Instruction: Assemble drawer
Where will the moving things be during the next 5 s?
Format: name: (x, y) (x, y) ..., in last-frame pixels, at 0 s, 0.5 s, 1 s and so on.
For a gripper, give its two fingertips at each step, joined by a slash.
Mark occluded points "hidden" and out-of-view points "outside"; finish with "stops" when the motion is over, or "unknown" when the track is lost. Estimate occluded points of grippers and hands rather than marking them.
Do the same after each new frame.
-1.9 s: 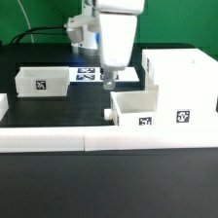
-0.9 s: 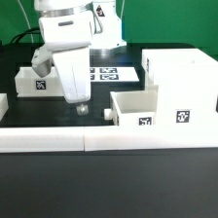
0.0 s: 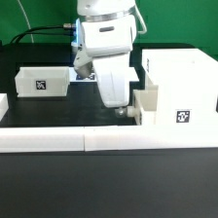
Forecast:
white knobbed drawer tray: (161, 109) (168, 109) stops
gripper: (122, 114)/(122, 97) (128, 113)/(128, 96) (108, 107)/(111, 91) (81, 79)/(89, 67) (78, 80)/(89, 67) (45, 70)/(72, 62) (45, 64)/(76, 60) (48, 69)/(79, 66) (50, 78)/(80, 76) (50, 83)/(79, 81) (51, 85)/(80, 82)

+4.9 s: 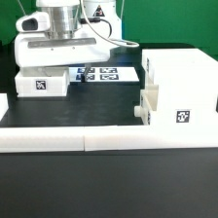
white knobbed drawer tray: (42, 81) (42, 81) (43, 82) (44, 82) (51, 79) (63, 72) (76, 73) (82, 76) (83, 78) (93, 81) (103, 84)
gripper: (51, 85)/(80, 82) (52, 84)/(80, 82) (63, 84)/(69, 83) (65, 83)/(67, 83) (69, 81)/(71, 81) (84, 72)/(86, 71) (97, 71)/(99, 71) (104, 75)/(106, 75) (98, 76)/(100, 76) (100, 80)/(100, 80) (97, 80)/(97, 80)

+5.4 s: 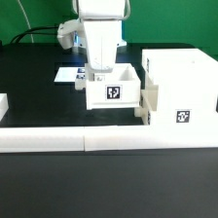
white knobbed drawer tray: (111, 86) (111, 87) (116, 87) (122, 87) (122, 88) (123, 89) (125, 89) (125, 89) (128, 90) (125, 90) (133, 89)
gripper: (99, 82)/(99, 81) (99, 82)/(99, 81) (107, 82)/(107, 81) (108, 84)/(108, 83) (109, 85)/(109, 84) (109, 85)/(109, 84) (110, 85)/(110, 84) (111, 85)/(111, 84) (115, 86)/(114, 85) (112, 86)/(111, 85) (120, 85)/(120, 85)

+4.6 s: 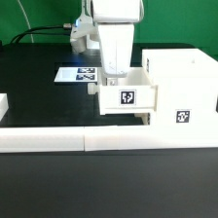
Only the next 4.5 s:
white knobbed drawer tray: (125, 90) (136, 89) (142, 90) (142, 90) (142, 90) (142, 90) (142, 90) (143, 89) (152, 89) (163, 89)
gripper: (112, 86)/(112, 85) (121, 85)/(120, 85) (123, 86)/(122, 85) (126, 86)/(125, 84) (127, 71)/(122, 61) (99, 54)/(94, 44) (84, 73)/(81, 61) (87, 88)/(86, 73) (110, 88)/(109, 72) (127, 88)/(127, 72)

